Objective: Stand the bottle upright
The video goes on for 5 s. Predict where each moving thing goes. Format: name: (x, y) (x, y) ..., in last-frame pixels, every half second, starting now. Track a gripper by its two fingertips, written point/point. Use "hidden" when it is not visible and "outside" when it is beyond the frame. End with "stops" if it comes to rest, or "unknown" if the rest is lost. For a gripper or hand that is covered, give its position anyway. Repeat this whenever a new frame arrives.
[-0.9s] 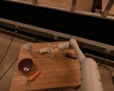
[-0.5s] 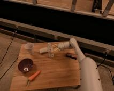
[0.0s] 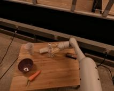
robot's right gripper: (51, 54)/(50, 46) (52, 54)/(50, 45) (52, 52)/(51, 44) (55, 49)/(55, 40) (59, 47)/(60, 39) (63, 48)/(66, 39) (64, 48)/(67, 39) stops

